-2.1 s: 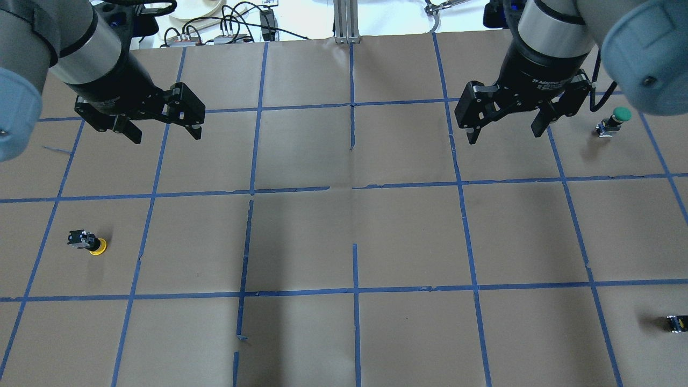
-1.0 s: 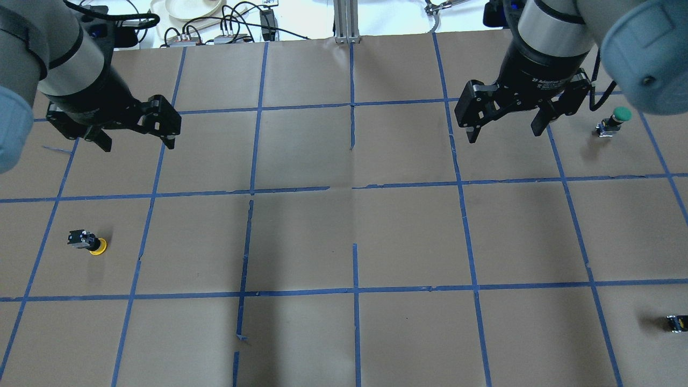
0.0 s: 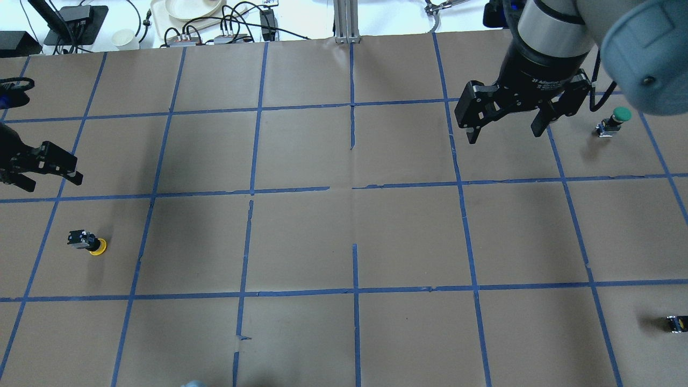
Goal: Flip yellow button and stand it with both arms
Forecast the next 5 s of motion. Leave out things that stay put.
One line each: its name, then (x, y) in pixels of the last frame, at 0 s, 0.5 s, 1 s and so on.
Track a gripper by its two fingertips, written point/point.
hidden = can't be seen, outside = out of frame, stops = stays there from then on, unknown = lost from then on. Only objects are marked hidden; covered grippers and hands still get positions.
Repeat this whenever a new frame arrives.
yellow push button: (88, 243) (88, 243) (88, 243) (88, 243) (88, 243) (89, 241) (132, 217) (202, 184) (274, 148) (336, 127) (371, 125)
robot's left gripper: (35, 187)/(79, 180) (39, 229)/(77, 227) (68, 231)/(103, 229) (68, 231)/(101, 230) (73, 238)/(98, 237) (77, 237)/(93, 237) (111, 214)/(126, 214) (191, 187)/(201, 182) (268, 150)/(271, 139) (334, 129)/(332, 114) (372, 135)/(369, 120)
robot's right gripper: (474, 138)/(534, 132) (474, 138)/(534, 132) (474, 138)/(534, 132) (474, 138)/(534, 132) (474, 138)/(534, 132) (474, 139)/(535, 132) (474, 138)/(535, 132) (474, 139)/(535, 132) (491, 128)/(552, 125) (531, 107)/(588, 124) (517, 54)/(544, 110)

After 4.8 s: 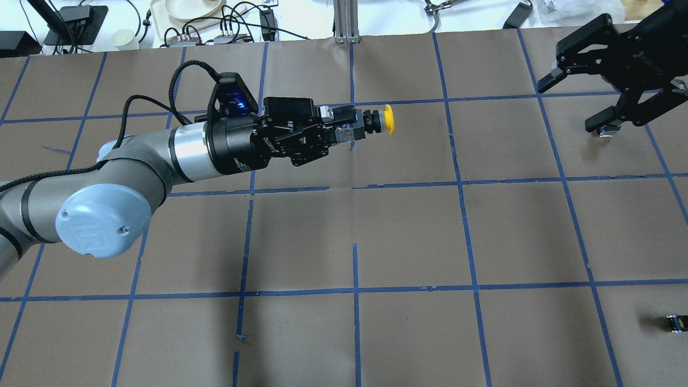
yellow push button: (364, 123) (377, 128) (388, 132) (394, 130) (396, 129) (396, 128) (397, 129) (397, 129) (403, 132) (443, 154) (529, 182)
robot's left gripper: (359, 130)/(356, 115) (377, 138)/(375, 123) (380, 138)/(378, 123) (388, 137)/(385, 121) (389, 136)/(386, 121) (389, 135)/(386, 120) (389, 136)/(386, 120) (390, 135)/(387, 120) (382, 143)/(375, 111) (343, 154)/(347, 121) (288, 168)/(312, 140)
robot's right gripper: (539, 88)/(584, 124) (503, 27)/(519, 95) (467, 56)/(483, 123) (433, 90)/(452, 153) (422, 91)/(441, 152) (414, 99)/(431, 151) (402, 108)/(417, 151) (402, 117)/(413, 143) (403, 115)/(414, 142) (437, 141)/(452, 161) (528, 172)/(552, 177)

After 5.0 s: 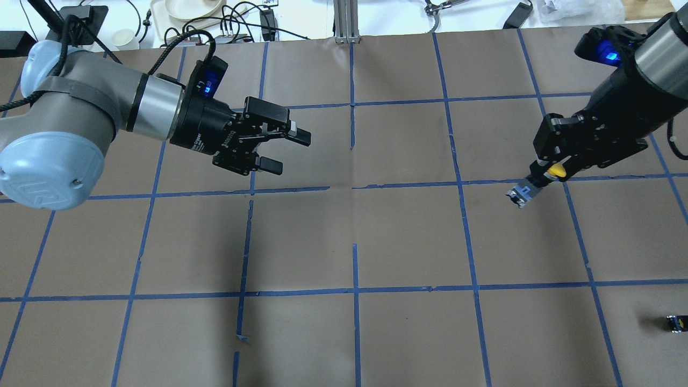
yellow push button: (535, 184) (590, 180) (630, 189) (646, 189) (663, 189) (665, 195) (663, 202) (661, 209) (657, 215) (652, 220) (651, 221)
robot's left gripper: (284, 168)/(310, 142) (215, 165)/(255, 151) (174, 149)/(222, 145) (170, 143)/(220, 136) (170, 131)/(221, 124) (167, 122)/(218, 115) (165, 121)/(216, 113) (165, 120)/(216, 112) stops
robot's right gripper: (534, 172)/(558, 175) (587, 172)/(608, 164) (638, 187)/(651, 172) (675, 201)/(678, 181) (680, 191)/(672, 171) (683, 197)/(669, 179) (675, 208)/(660, 193) (678, 213)/(661, 200) (675, 216)/(657, 204) outside/(654, 194) outside

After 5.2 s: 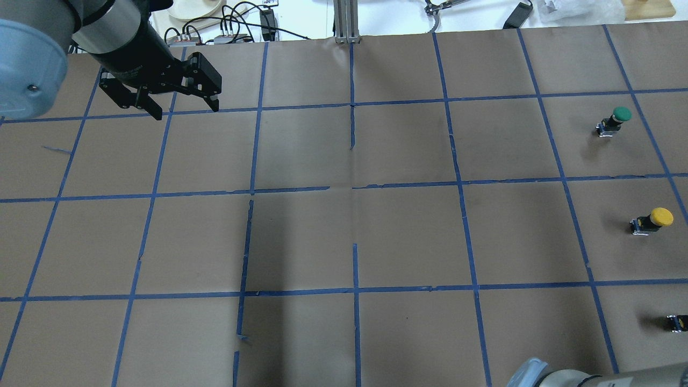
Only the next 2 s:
robot's right gripper: outside outside/(673, 66) (558, 104)/(563, 58) (479, 101)/(516, 70) (454, 105)/(508, 91)

